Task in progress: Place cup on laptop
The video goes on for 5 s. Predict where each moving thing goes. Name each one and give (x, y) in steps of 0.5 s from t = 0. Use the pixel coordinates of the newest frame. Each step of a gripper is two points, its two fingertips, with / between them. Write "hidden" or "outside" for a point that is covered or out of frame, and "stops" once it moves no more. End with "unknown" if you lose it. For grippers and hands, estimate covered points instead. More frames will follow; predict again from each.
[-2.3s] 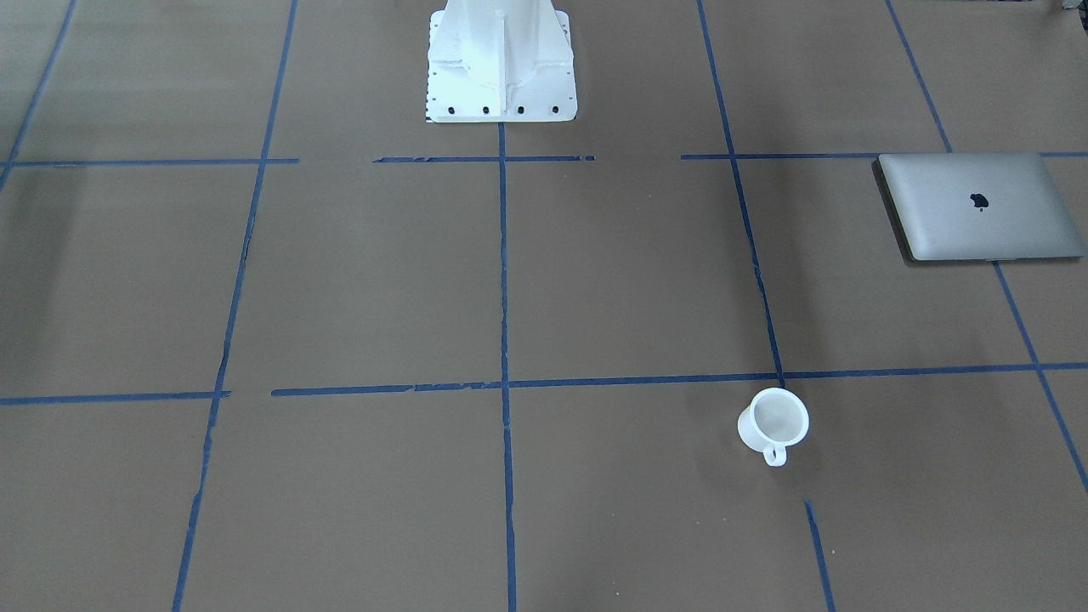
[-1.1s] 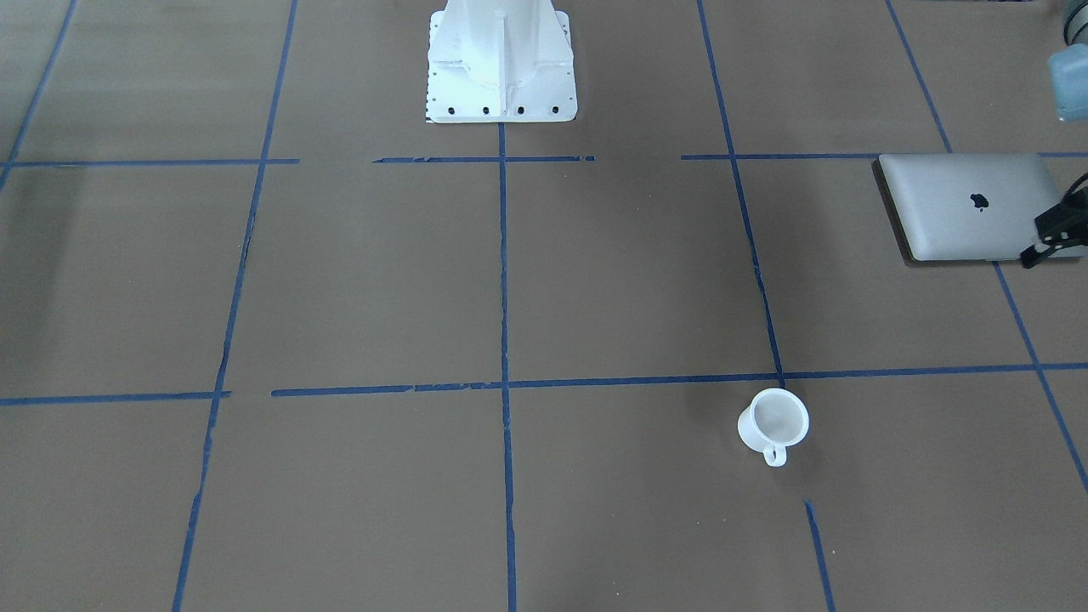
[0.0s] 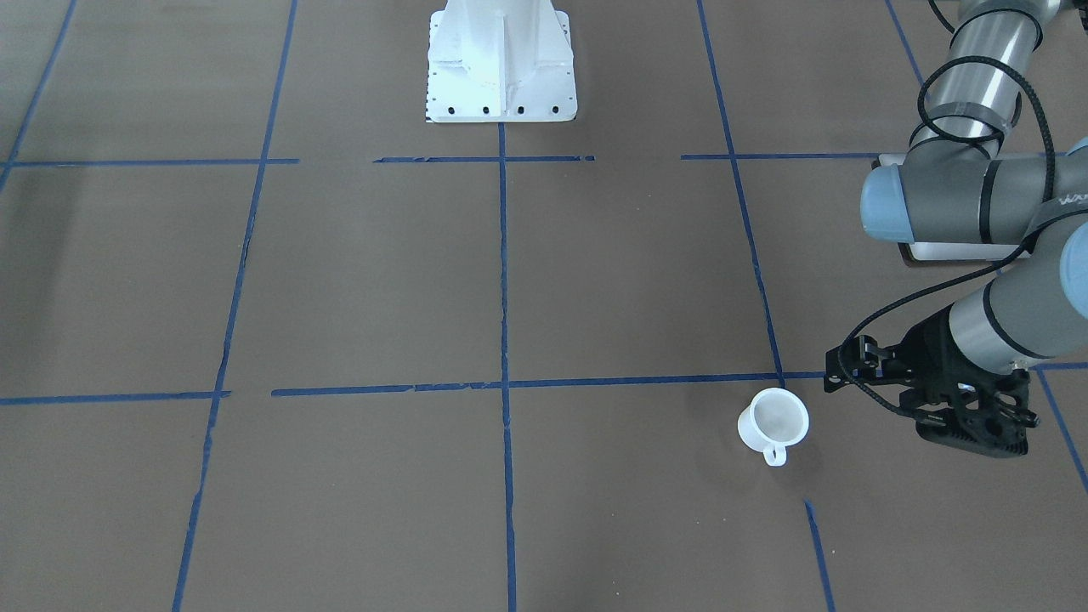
white cup with handle: (773, 423) (773, 423) (773, 423) (773, 423) (773, 423) (775, 423) (794, 415) (813, 407) (836, 392) (913, 311) (981, 237)
robot's left gripper: (898, 402)/(828, 383) (835, 430)/(766, 422) (800, 445)/(735, 443) (805, 450)/(742, 449) (804, 453)/(749, 453) (793, 452)/(747, 452) (772, 452)/(759, 452) (788, 462)/(777, 462) (844, 443)/(832, 443) (926, 371)/(914, 372) (1002, 268)/(991, 268)

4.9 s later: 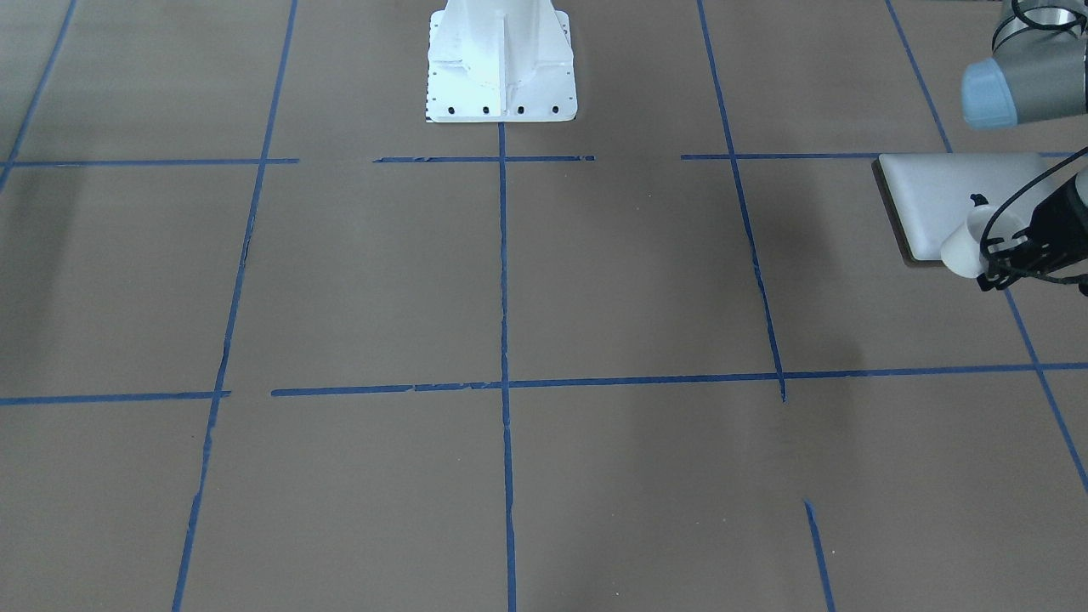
white cup with handle: (976, 245) (1002, 200) (1017, 173) (1014, 178) (1010, 182) (1007, 186) (1003, 189) stops
robot's left gripper: (992, 287)/(981, 287) (1027, 211)/(1017, 212) (1035, 211)/(1026, 212) (1033, 218)/(1025, 219) (1031, 219)/(1023, 220) (1018, 218)/(1010, 218) (1014, 221)/(1006, 221) (1011, 226)/(1002, 227) (1022, 221)/(978, 220) (1011, 215)/(964, 207) outside/(1039, 201)

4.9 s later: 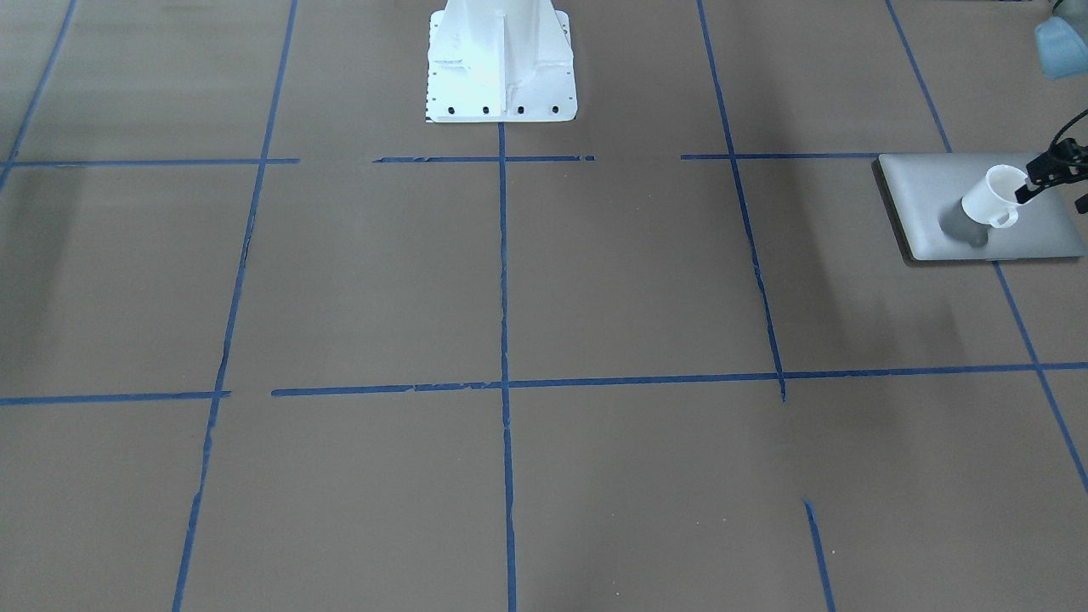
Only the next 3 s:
robot's left gripper: (1073, 211)/(1018, 201) outside outside outside outside stops

